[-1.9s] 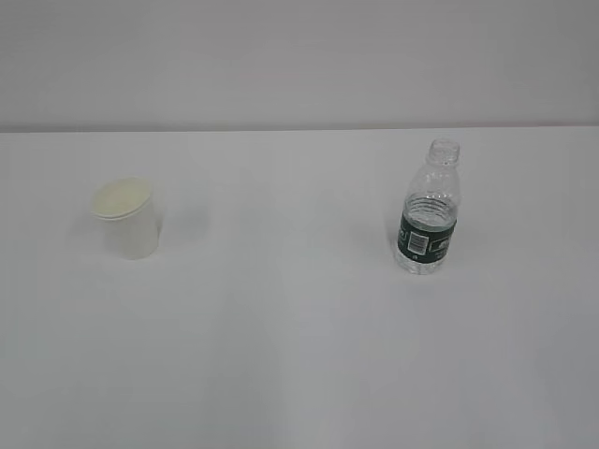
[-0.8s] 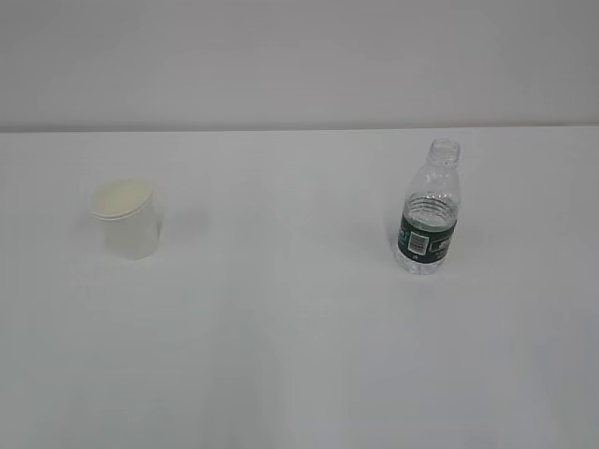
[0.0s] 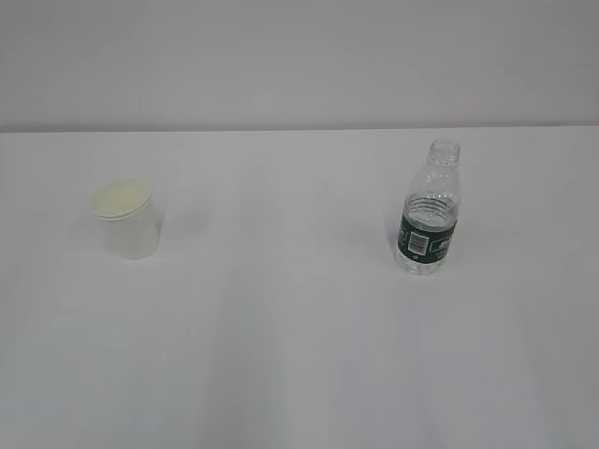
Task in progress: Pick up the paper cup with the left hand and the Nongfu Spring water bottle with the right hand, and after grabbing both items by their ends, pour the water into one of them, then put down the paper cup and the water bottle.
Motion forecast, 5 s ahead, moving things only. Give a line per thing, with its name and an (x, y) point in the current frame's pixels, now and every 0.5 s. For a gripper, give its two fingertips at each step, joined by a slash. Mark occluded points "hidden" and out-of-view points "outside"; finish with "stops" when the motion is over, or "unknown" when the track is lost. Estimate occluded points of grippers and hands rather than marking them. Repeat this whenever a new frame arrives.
robot's left gripper: outside outside outside outside outside outside/(28, 170) outside/(40, 246) (6, 264)/(46, 263) stops
robot's right gripper: outside outside outside outside (519, 194)/(574, 182) (465, 204)/(510, 194) (458, 266)/(501, 257) (442, 259)/(485, 250) (419, 258)/(466, 247) (412, 240)/(457, 230) (408, 227)/(454, 217)

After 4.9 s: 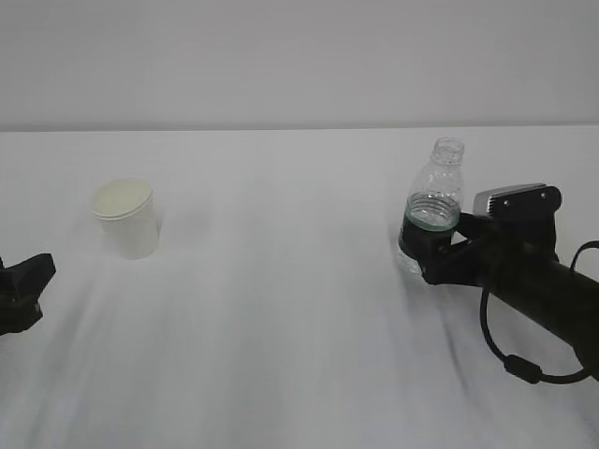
robot's right gripper: (409, 232)/(455, 222) (408, 227)/(453, 217) (402, 234)/(445, 225) (399, 223)/(440, 215) (396, 231)/(436, 224) (396, 229)/(435, 222) (399, 228)/(433, 222) (398, 229)/(433, 223) (398, 228)/(437, 221) (398, 224)/(437, 217) (400, 223)/(435, 216)

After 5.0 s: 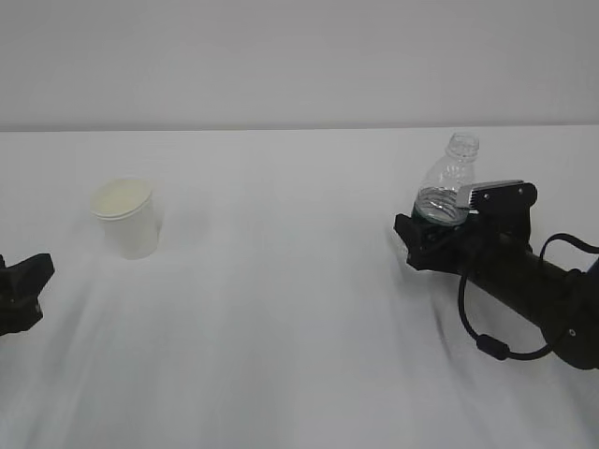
clear water bottle with green label: (442, 204) (443, 203) (443, 203) (440, 201) (452, 200) (479, 198) (492, 201) (502, 204) stops
robot's left gripper: (8, 263)/(45, 262) (8, 263)/(45, 262) (8, 263)/(45, 262) (8, 263)/(45, 262) (8, 263)/(45, 262) (28, 240)/(66, 241) (52, 266)/(101, 268) (88, 244)/(137, 252) (102, 237)/(152, 245) (105, 237)/(154, 241) (111, 224)/(160, 227)
robot's right gripper: (400, 222)/(434, 216) (403, 221)/(433, 215) (403, 222)/(433, 215) (402, 217)/(429, 209) (414, 219)/(444, 208) (435, 220)/(467, 208) (450, 221)/(484, 209) (452, 228)/(486, 215) stops

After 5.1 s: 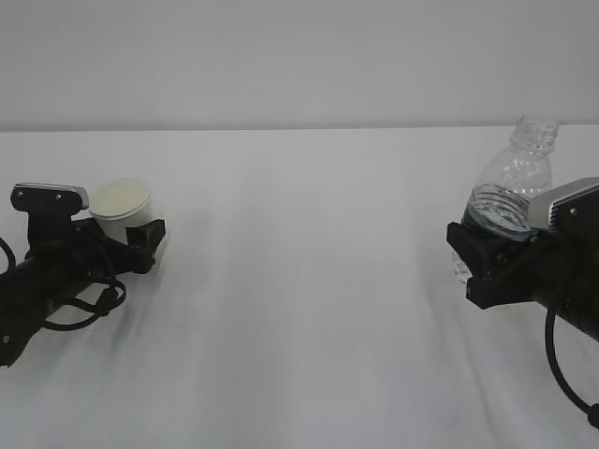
white paper cup: (126, 219) (126, 219) (124, 218) (122, 218) (121, 218) (120, 217) (125, 217) (139, 204) (176, 222) (222, 249) (258, 257)
clear water bottle with green label: (502, 207) (502, 207) (502, 207) (502, 207) (502, 207) (502, 207) (502, 207) (502, 207) (502, 207) (503, 207) (517, 197)
robot's left gripper: (114, 223)/(162, 227) (113, 222)/(161, 225) (108, 222)/(156, 224) (110, 223)/(154, 224) (112, 223)/(152, 224) (114, 223)/(150, 224) (122, 224)/(155, 226) (138, 205)/(166, 209) (178, 219)/(202, 228) (219, 247)/(238, 259) (268, 273)/(286, 290)
robot's right gripper: (452, 230)/(486, 217) (452, 230)/(486, 217) (452, 230)/(486, 217) (452, 230)/(486, 217) (452, 230)/(486, 217) (452, 230)/(486, 217) (452, 230)/(486, 217) (452, 230)/(486, 217) (452, 230)/(486, 217) (454, 230)/(488, 217) (464, 214)/(500, 200)

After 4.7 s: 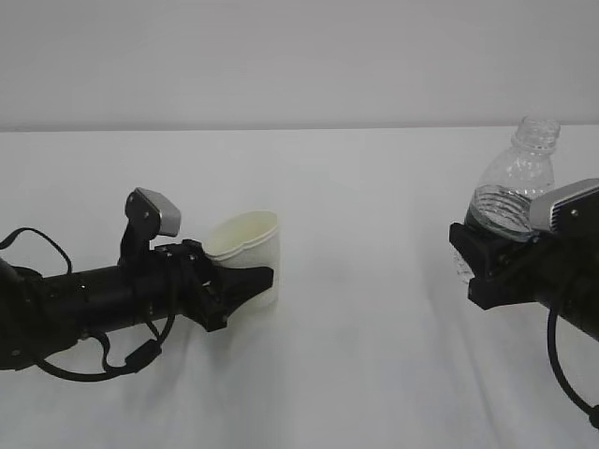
white paper cup: (243, 261) (269, 254) (294, 247) (350, 258) (374, 261) (390, 268) (408, 280) (412, 281) (430, 296) (442, 287) (448, 272)
clear water bottle with green label: (504, 208) (527, 188) (550, 169) (573, 170) (587, 167) (597, 158) (597, 176) (597, 185) (597, 192) (597, 199) (597, 203)
robot's left gripper: (248, 261)/(266, 276) (271, 273)/(289, 290) (302, 246)/(318, 264) (363, 261)/(377, 286) (375, 259)/(388, 284) (394, 268)/(407, 296) (411, 280)/(424, 310) (411, 280)/(423, 311) (430, 295)/(443, 329) (443, 284)/(455, 319) (447, 268)/(461, 304)
robot's right gripper: (455, 231)/(489, 218) (472, 202)/(509, 188) (492, 194)/(532, 180) (515, 205)/(557, 191) (535, 205)/(578, 190) (552, 196)/(595, 175) (574, 221)/outside (577, 225)/outside (581, 229)/outside (593, 236)/outside (596, 235)/outside

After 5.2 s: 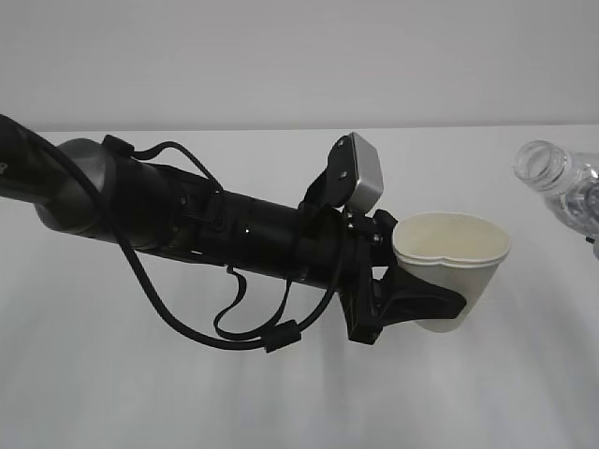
white paper cup: (448, 270) (463, 278) (467, 280) (470, 281) (473, 283) (473, 283) (472, 284) (472, 286) stops
clear water bottle with green label: (597, 204) (597, 202) (597, 206) (597, 209) (597, 212) (597, 210) (597, 195) (597, 187) stops
robot's left gripper: (447, 268)/(461, 302) (462, 275)/(477, 312) (468, 271)/(482, 307) (472, 280)/(485, 318) (472, 281)/(485, 318) (472, 281)/(485, 318) (472, 282)/(485, 319) (471, 285)/(484, 322) (476, 288)/(489, 326) stops
robot's right gripper: (597, 234)/outside (597, 234)/outside (597, 233)/outside outside outside outside outside stops

